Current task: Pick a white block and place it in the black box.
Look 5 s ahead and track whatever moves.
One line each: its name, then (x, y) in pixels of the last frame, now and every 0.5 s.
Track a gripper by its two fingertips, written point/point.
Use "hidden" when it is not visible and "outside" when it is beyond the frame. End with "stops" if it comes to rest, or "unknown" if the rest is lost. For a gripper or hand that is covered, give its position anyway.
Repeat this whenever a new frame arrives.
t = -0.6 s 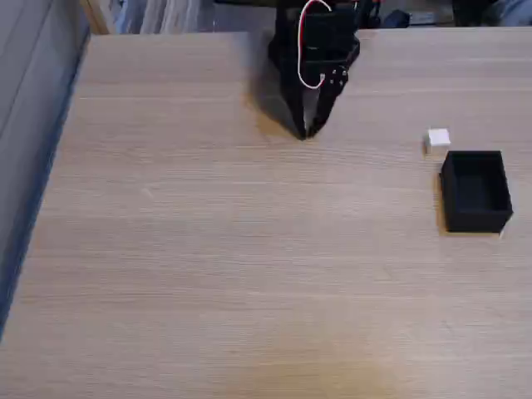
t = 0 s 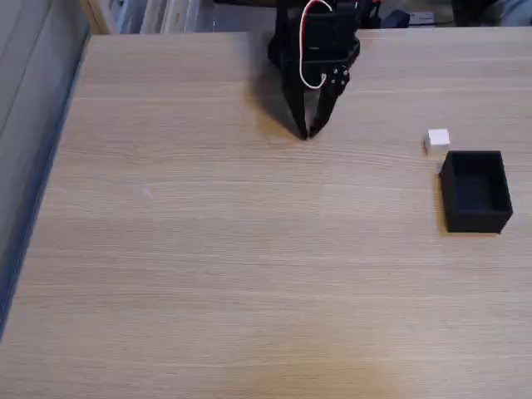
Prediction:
gripper: (309, 136)/(309, 136) (310, 136)/(310, 136) (309, 136)/(309, 136) (307, 137)/(307, 137) (310, 128)/(318, 128) (342, 113)/(373, 111) (381, 103)/(413, 98) (416, 111)/(447, 106) (423, 124)/(457, 123) (423, 139)/(457, 140) (419, 146)/(453, 148)

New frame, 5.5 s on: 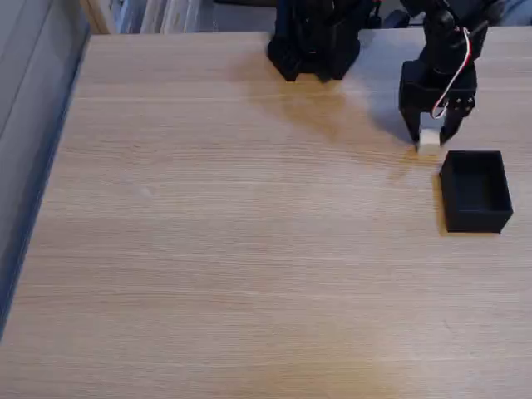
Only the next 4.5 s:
white block: (429, 142) (446, 128) (463, 115) (483, 113) (493, 151) (483, 179) (465, 203) stops
gripper: (419, 144)/(437, 146) (413, 133)/(427, 134) (420, 107)/(436, 106) (470, 114)/(487, 112) (488, 156)/(504, 154) (482, 161)/(502, 159) (434, 133)/(434, 133) (354, 126)/(354, 126) (323, 140)/(323, 140) (321, 136)/(321, 136)

